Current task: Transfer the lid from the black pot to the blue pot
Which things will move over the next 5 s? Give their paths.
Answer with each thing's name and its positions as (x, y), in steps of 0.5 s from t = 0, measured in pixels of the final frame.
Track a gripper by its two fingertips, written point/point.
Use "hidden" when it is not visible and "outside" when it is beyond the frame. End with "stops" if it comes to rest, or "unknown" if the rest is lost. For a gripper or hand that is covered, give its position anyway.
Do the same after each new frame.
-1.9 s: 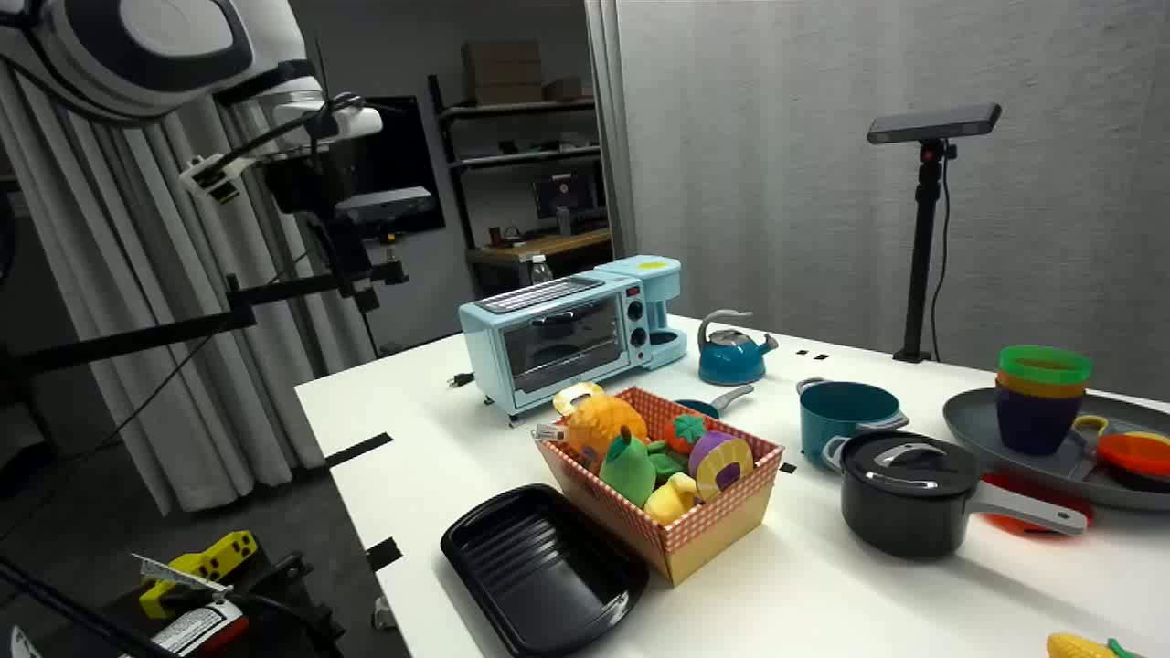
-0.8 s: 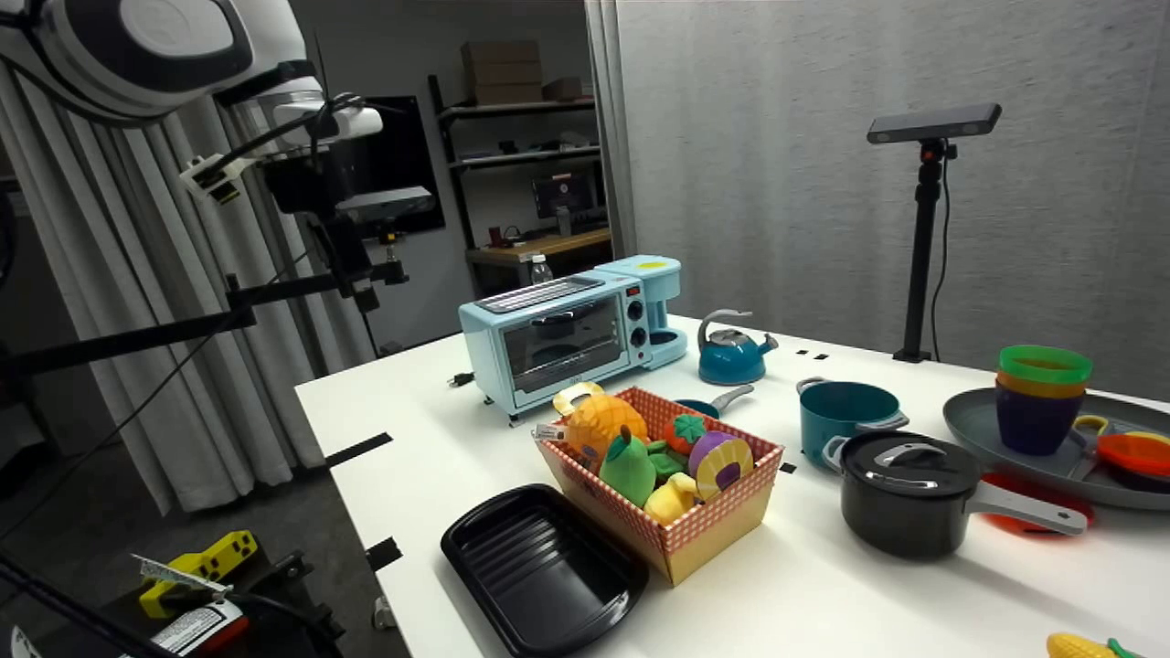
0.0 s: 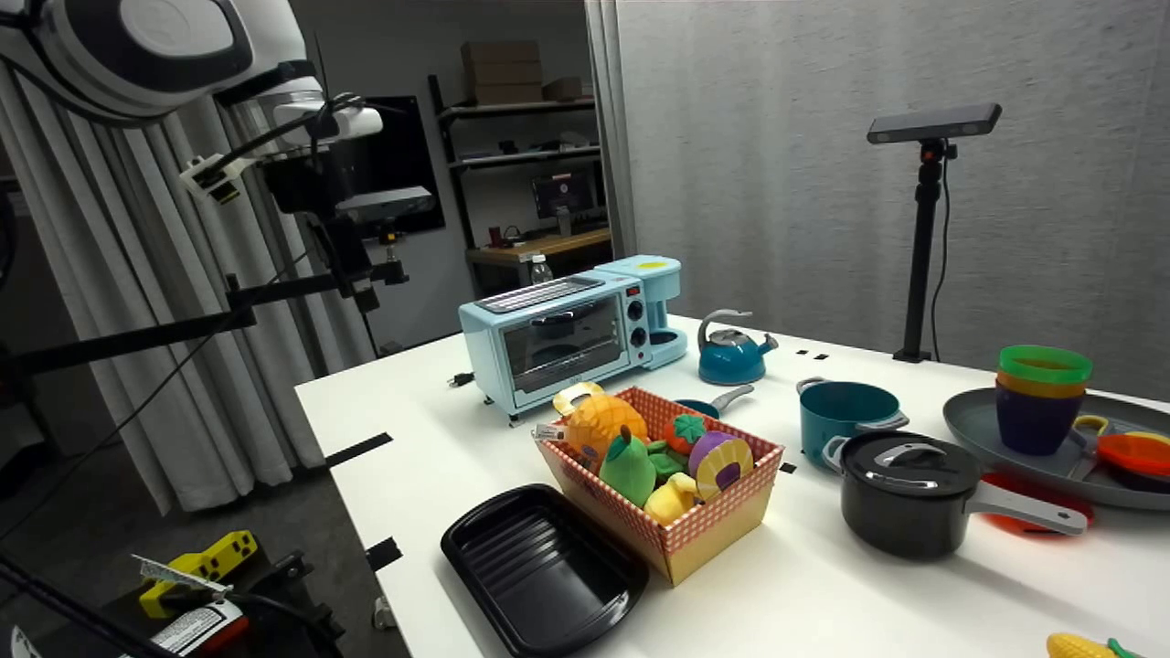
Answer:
gripper: (371, 309)/(353, 297) (371, 309)/(353, 297) (371, 309)/(353, 297) (371, 309)/(353, 297) (481, 323)/(458, 310) (593, 335)/(564, 322) (589, 337)/(559, 324) (610, 348)/(579, 336) (738, 338)/(692, 330) (766, 337)/(717, 329) (726, 356)/(685, 348)

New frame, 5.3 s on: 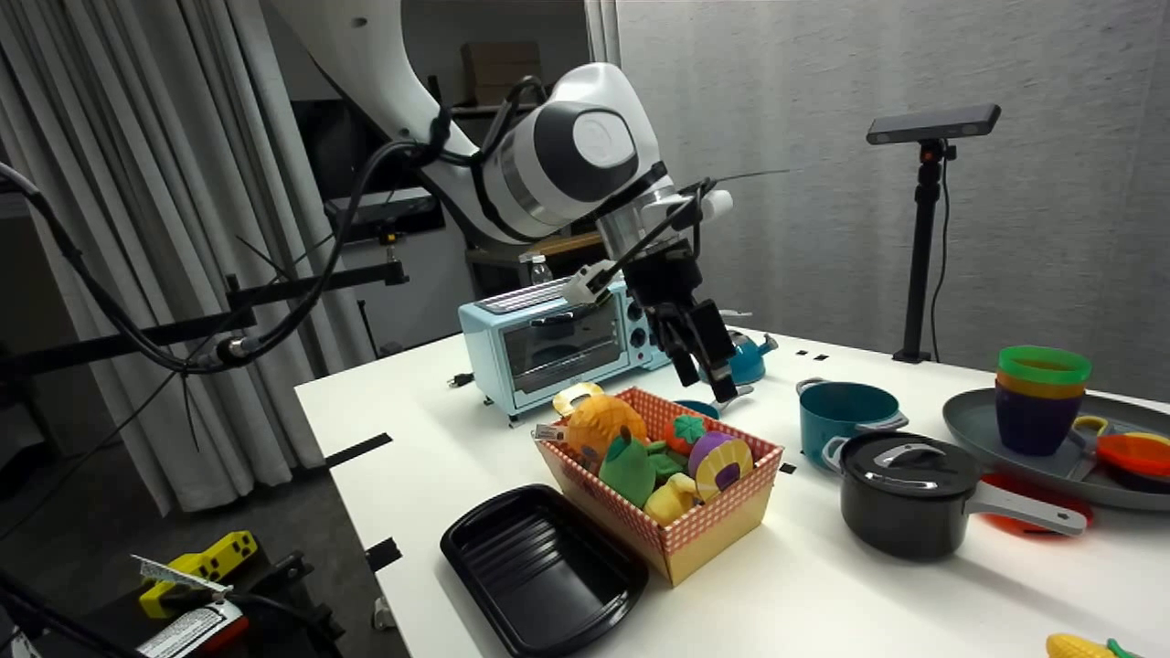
gripper: (727, 395)/(694, 382) (747, 416)/(714, 400) (746, 414)/(714, 398) (766, 396)/(737, 378) (833, 401)/(800, 380) (871, 429)/(836, 402) (878, 428)/(842, 400) (889, 433)/(851, 404) (941, 449)/(896, 419) (940, 471)/(895, 438) (945, 463)/(917, 444)

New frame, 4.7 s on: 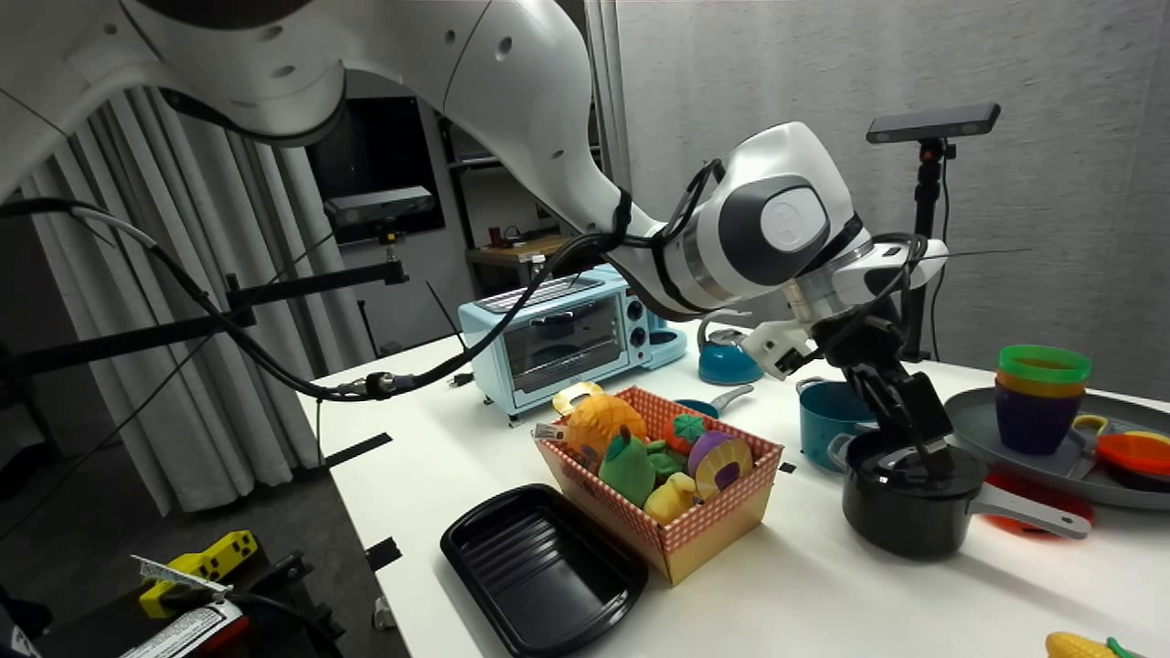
glass pot lid: (920, 464) (928, 461) (931, 455) (893, 431) (855, 406) (828, 390) (828, 389) (846, 393) stops
gripper: (942, 469)/(902, 441) (948, 457)/(933, 447) (952, 440)/(944, 435) (948, 386)/(940, 381) (873, 376)/(867, 371) (842, 381)/(838, 377) (841, 378)/(838, 374) (863, 380)/(860, 375) (879, 389)/(874, 383) (883, 397)/(864, 377) (883, 399)/(861, 374)

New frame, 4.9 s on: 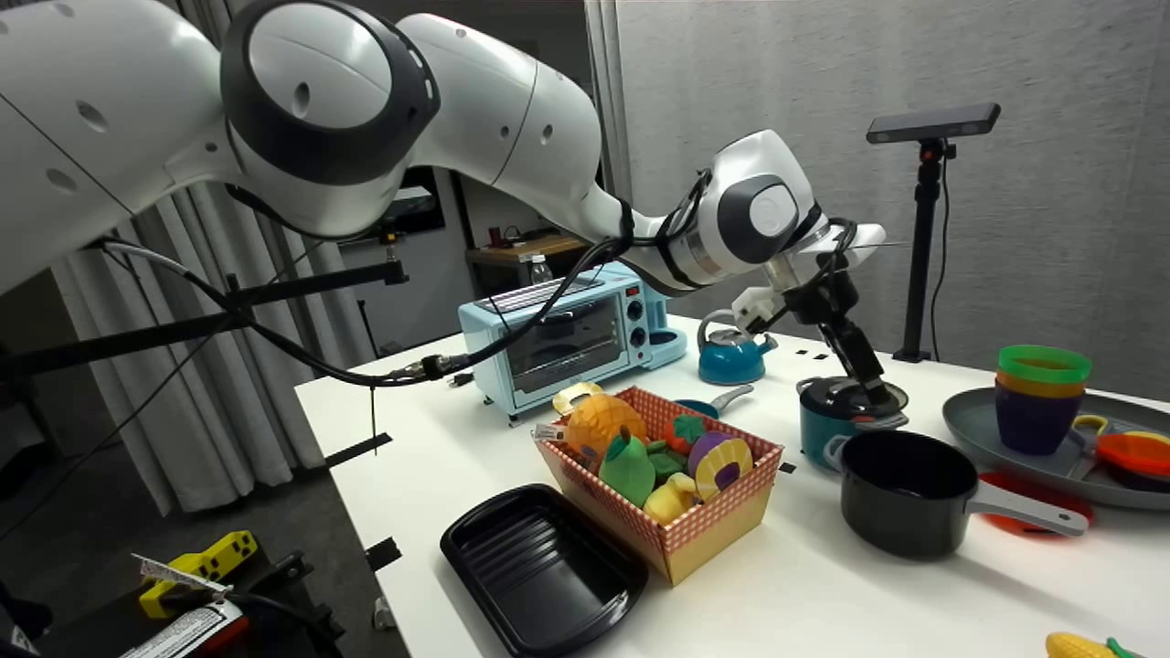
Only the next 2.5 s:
gripper: (882, 400)/(860, 374) (891, 384)/(867, 359) (920, 341)/(888, 318) (926, 329)/(880, 308) (894, 323)/(836, 304) (847, 330)/(783, 309)

